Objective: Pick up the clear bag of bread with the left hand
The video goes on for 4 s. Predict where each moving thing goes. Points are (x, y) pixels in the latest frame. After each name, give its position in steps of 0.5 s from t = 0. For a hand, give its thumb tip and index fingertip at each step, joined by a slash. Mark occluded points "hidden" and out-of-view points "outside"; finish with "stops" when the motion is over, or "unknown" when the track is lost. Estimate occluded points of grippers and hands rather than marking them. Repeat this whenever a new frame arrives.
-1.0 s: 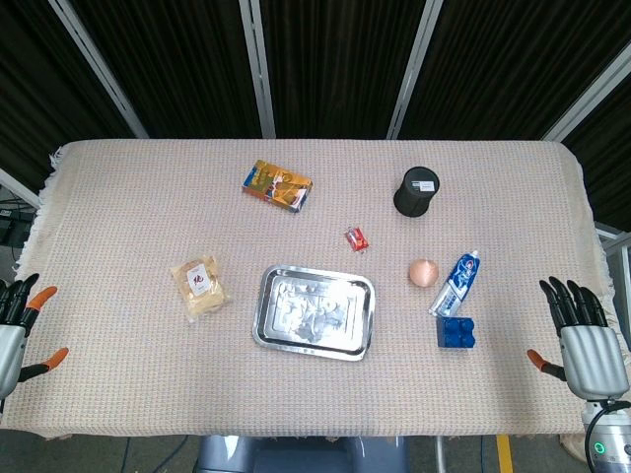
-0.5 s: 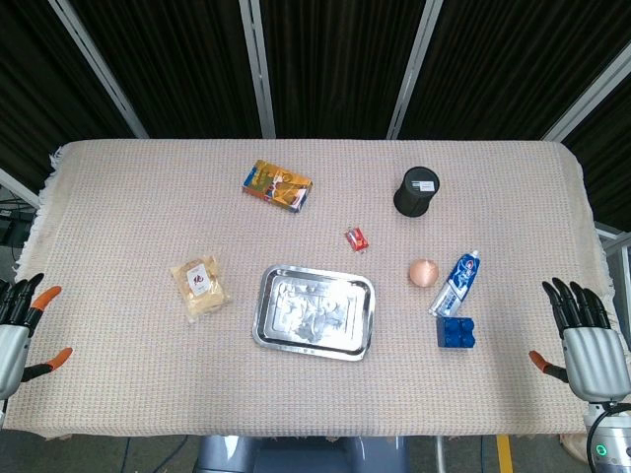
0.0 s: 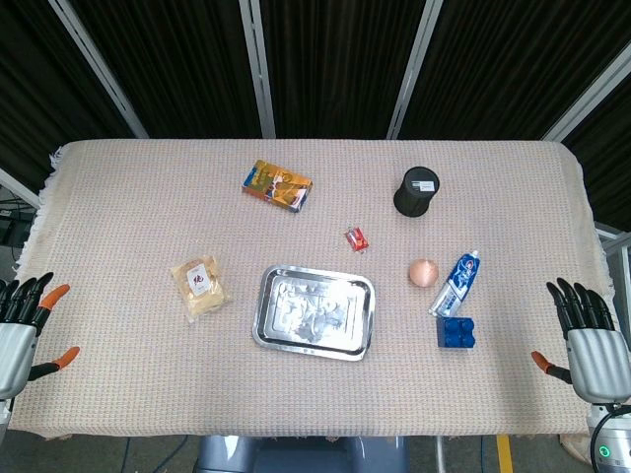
clear bag of bread: (200, 288) (200, 288) (200, 288) (200, 288) (201, 288) (204, 286) (205, 279) (246, 290) (304, 310)
left robot hand: (78, 349)/(68, 287) (86, 349)/(79, 289) (127, 322)/(134, 259) (167, 318)/(189, 258) (190, 316)/(216, 258) (205, 308)/(223, 259) (215, 293)/(221, 261) (252, 304)/(262, 270) (300, 324)/(324, 289)
right robot hand: (532, 353)/(548, 284) (535, 354)/(551, 284) (538, 356)/(556, 286) (544, 356)/(563, 286) (548, 357)/(569, 287) (551, 358)/(573, 289) (553, 358)/(576, 289) (544, 357)/(564, 287) (542, 359)/(562, 289)

